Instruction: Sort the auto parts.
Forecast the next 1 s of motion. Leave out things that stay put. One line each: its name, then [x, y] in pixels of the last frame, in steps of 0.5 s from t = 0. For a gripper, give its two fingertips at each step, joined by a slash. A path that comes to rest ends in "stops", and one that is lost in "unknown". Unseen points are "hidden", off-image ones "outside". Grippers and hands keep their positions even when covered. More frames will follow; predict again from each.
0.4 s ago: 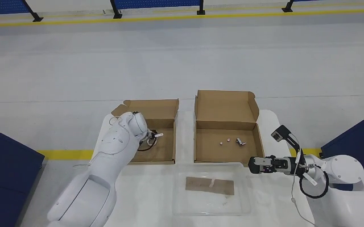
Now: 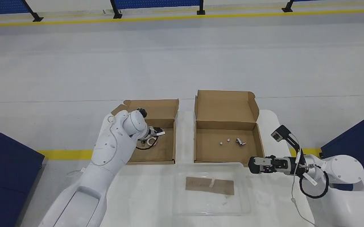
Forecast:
robot's left gripper: [142, 141]/[167, 131] [143, 141]/[168, 131] [156, 145]/[173, 131]

